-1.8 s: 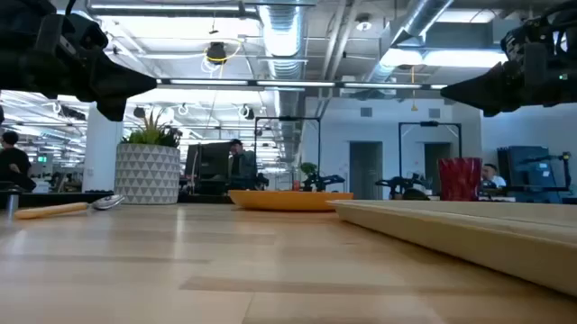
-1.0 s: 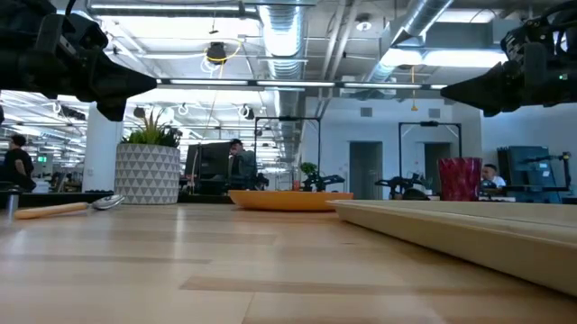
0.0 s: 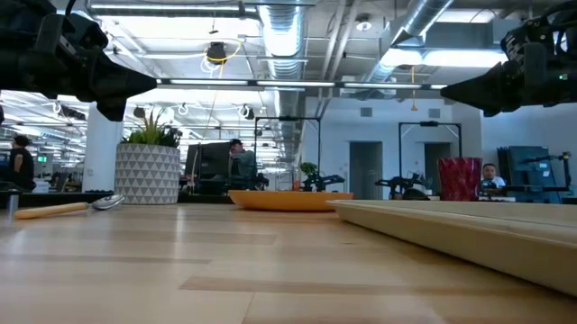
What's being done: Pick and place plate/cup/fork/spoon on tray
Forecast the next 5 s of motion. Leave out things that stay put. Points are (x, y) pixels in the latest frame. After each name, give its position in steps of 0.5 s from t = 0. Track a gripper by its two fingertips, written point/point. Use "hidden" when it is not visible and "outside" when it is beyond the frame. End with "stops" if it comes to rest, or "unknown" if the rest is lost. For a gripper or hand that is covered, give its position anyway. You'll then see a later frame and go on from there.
beige rectangular tray: (491, 234) (491, 234) (491, 234) (491, 234) (491, 234) (491, 234) (491, 234) (478, 243) (464, 252) (402, 230) (373, 196)
robot's right gripper: (442, 96)/(441, 97) (442, 96)/(441, 97) (441, 77)/(440, 77) (428, 131)/(428, 131) (418, 170)/(416, 172) (411, 187)/(401, 191) (424, 214)/(416, 218) (421, 215)/(420, 216) (411, 206)/(410, 207) (398, 159)/(398, 161) (392, 107)/(393, 108)

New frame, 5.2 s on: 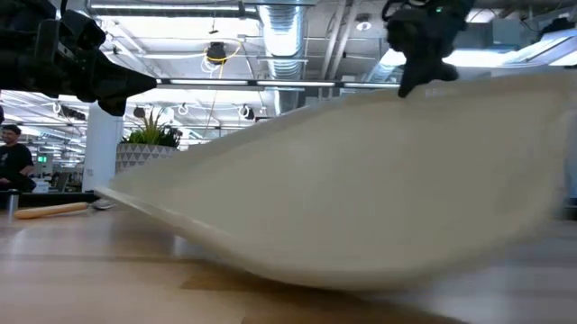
beige rectangular tray: (374, 182) (347, 194) (320, 206) (293, 219) (296, 222) (299, 225) (302, 229) (301, 228) (299, 228) (311, 227) (311, 227)
robot's left gripper: (155, 86)/(155, 86) (155, 86)/(155, 86) (155, 86)/(155, 86) (155, 86)/(155, 86) (155, 86)/(155, 86) (155, 86)/(155, 86) (155, 86)/(155, 86) (155, 87)/(155, 87) (155, 87)/(155, 87) (152, 84)/(152, 84) (140, 107)/(140, 107)
robot's right gripper: (400, 98)/(402, 99) (440, 107)/(442, 109) (471, 146)/(473, 148) (479, 180)/(482, 182) (476, 206)/(480, 207) (497, 184)/(524, 183) (403, 184)/(403, 184) (358, 222)/(358, 222) (361, 224)/(361, 224) (374, 168)/(375, 168) outside

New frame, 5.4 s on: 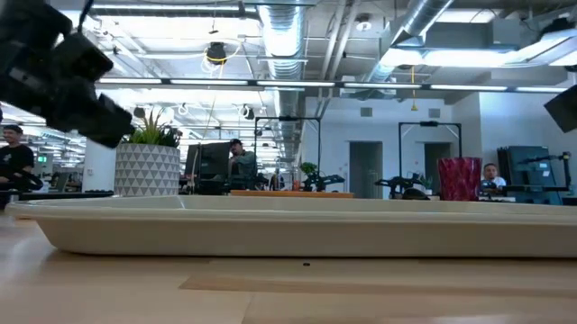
orange plate: (290, 200) (290, 200) (290, 200) (290, 200) (290, 200) (297, 197) (309, 192) (320, 187) (330, 168) (322, 169) (316, 183)
robot's left gripper: (131, 134)/(131, 134) (136, 177)/(136, 177) (149, 183)/(149, 183) (152, 183)/(152, 183) (167, 116)/(167, 116) (174, 84)/(174, 84) (172, 109)/(172, 109) (174, 102)/(174, 102) (176, 96)/(176, 96) stops
robot's right gripper: outside outside outside outside (403, 118)/(402, 118) (351, 173)/(349, 170) (344, 203)/(338, 196) (338, 198)/(338, 197) (357, 159)/(357, 159) (380, 158)/(379, 158) (387, 201)/(385, 201)

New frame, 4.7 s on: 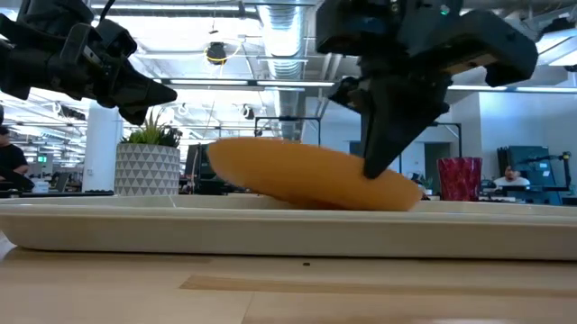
beige rectangular tray: (300, 226) (300, 226) (300, 226) (300, 226) (301, 226) (302, 225) (303, 224) (307, 223) (314, 221) stops
orange plate: (314, 176) (317, 188) (320, 197) (319, 199) (318, 200) (316, 199) (315, 199) (312, 199) stops
robot's left gripper: (176, 95)/(176, 95) (176, 96)/(176, 96) (174, 97)/(174, 97) (174, 96)/(174, 96) (163, 86)/(163, 86) (171, 71)/(171, 71) (180, 74)/(180, 74) (155, 57)/(155, 57) (118, 46)/(118, 46) (134, 73)/(134, 73) (152, 101)/(152, 101)
robot's right gripper: (372, 179)/(371, 178) (387, 199)/(385, 199) (384, 199)/(376, 198) (384, 171)/(376, 170) (491, 144)/(488, 145) outside (488, 226)/(485, 226) (424, 219)/(421, 219) (429, 221)/(427, 220) (433, 150)/(432, 151) (400, 131)/(399, 131)

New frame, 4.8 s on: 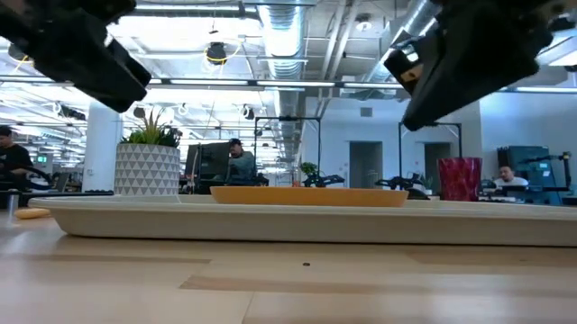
spoon with wooden handle: (70, 208) (70, 208) (70, 208) (69, 208) (65, 208) (61, 208) (73, 197) (143, 147) (216, 116) (255, 102) (268, 96)
robot's left gripper: (144, 94)/(144, 94) (139, 144)/(139, 143) (88, 170)/(97, 167) (79, 186)/(94, 185) (74, 206)/(84, 208) (72, 214)/(75, 216) (93, 198)/(94, 199) (175, 140)/(177, 137) (222, 114)/(224, 112) (273, 100)/(275, 98) (278, 89)/(280, 87)
robot's right gripper: (412, 126)/(411, 126) (375, 117)/(375, 117) (354, 90)/(353, 90) (353, 87)/(353, 87) (355, 83)/(355, 83) (356, 82)/(355, 82) (356, 84)/(356, 84) (356, 83)/(355, 83) (333, 61)/(333, 63) (293, 64)/(304, 82) (269, 74)/(279, 89)

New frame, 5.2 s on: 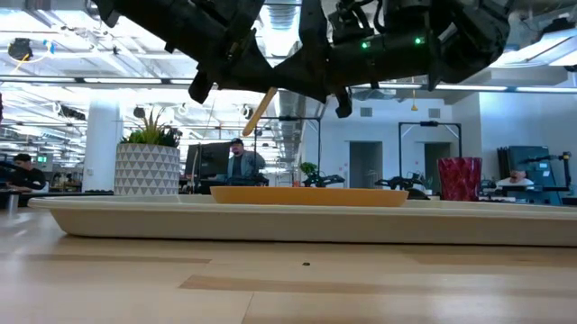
spoon with wooden handle: (269, 95) (286, 85) (333, 99) (423, 149) (456, 176) (468, 184) (461, 187) (455, 195) (461, 206) (464, 207) (465, 207)
robot's left gripper: (278, 89)/(280, 87) (277, 89)/(282, 85) (254, 62)/(257, 55) (230, 66)/(230, 66) stops
robot's right gripper: (270, 75)/(277, 84) (273, 77)/(273, 78) (311, 56)/(311, 56) (406, 134)/(406, 134) (434, 172)/(434, 173) (447, 188)/(449, 191) (438, 187)/(440, 189) (427, 197)/(429, 198) (423, 211)/(427, 212) (427, 197)/(437, 197) (435, 200)/(448, 200)

